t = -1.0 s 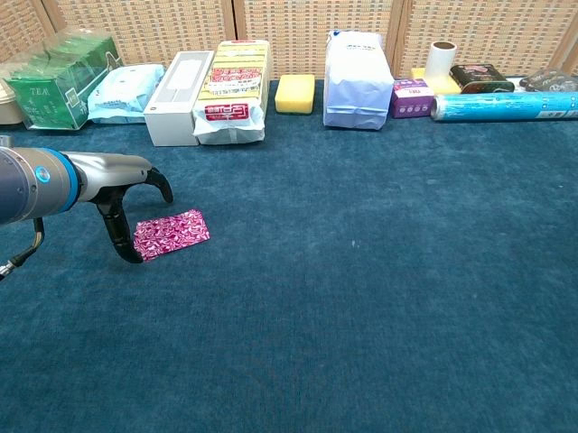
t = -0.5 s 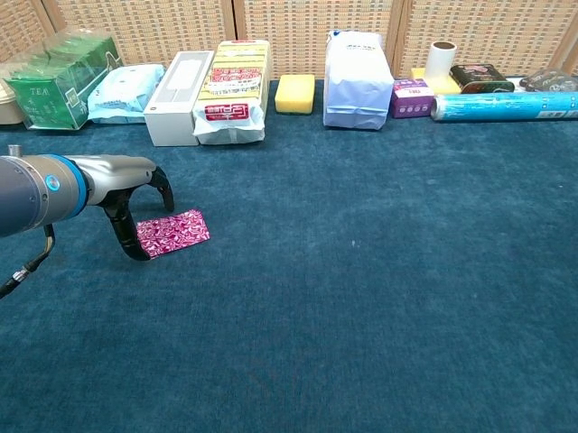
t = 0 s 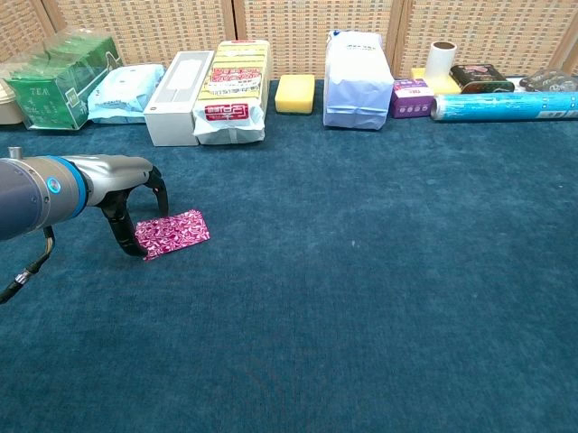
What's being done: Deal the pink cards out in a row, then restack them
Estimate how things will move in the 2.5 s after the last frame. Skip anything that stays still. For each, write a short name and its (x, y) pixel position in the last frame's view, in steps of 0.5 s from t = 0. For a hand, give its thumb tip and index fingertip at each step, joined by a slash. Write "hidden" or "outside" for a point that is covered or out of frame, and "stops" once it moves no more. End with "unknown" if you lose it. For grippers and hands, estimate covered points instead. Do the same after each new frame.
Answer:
robot hand: (144, 253)/(164, 215) (143, 252)/(162, 213) (147, 261)/(165, 214) (148, 259)/(164, 212) (145, 256)/(158, 216) (132, 235)/(150, 165)

